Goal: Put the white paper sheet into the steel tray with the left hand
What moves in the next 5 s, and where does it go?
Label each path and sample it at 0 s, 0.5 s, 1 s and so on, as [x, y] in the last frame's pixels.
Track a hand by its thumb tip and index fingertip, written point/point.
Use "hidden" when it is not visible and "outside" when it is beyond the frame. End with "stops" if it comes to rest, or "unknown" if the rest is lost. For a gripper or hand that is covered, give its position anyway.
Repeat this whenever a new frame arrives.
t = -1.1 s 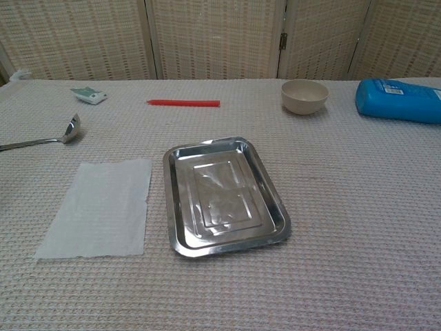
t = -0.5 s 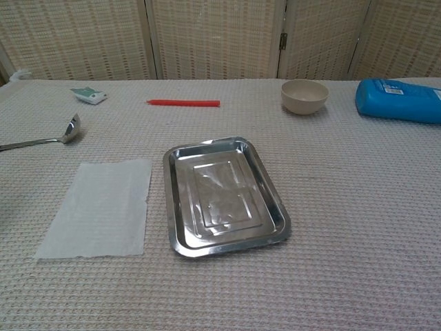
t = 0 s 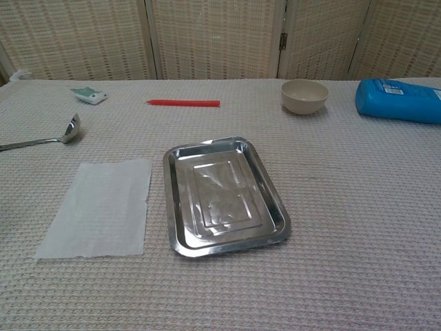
white paper sheet: [103, 209] [103, 209] [103, 209] [103, 209] [103, 209] [106, 209] [114, 207] [116, 198] [110, 177] [115, 148] [164, 135]
left robot hand: outside [0, 229]/[18, 203] [34, 228]/[49, 205] [45, 229]/[58, 206] [49, 230]/[61, 209] [58, 232]/[71, 213] [72, 228]/[90, 210] [67, 220]/[94, 206] [70, 186]/[86, 179] [86, 150]/[100, 153] [133, 134]/[147, 141]

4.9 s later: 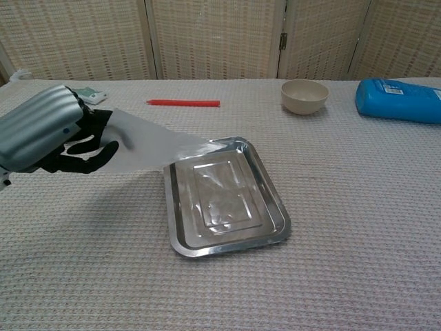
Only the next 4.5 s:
white paper sheet: [147, 143] [210, 114] [233, 167] [237, 194] [230, 194] [222, 193] [220, 194] stops
left robot hand: [117, 142]/[132, 149] [175, 112]/[189, 119] [198, 172]/[212, 173] [200, 207]/[234, 179] [190, 204]/[237, 158] [180, 194]/[225, 147] [175, 193]/[221, 138] [178, 191]/[225, 136] [167, 163]/[205, 140] outside

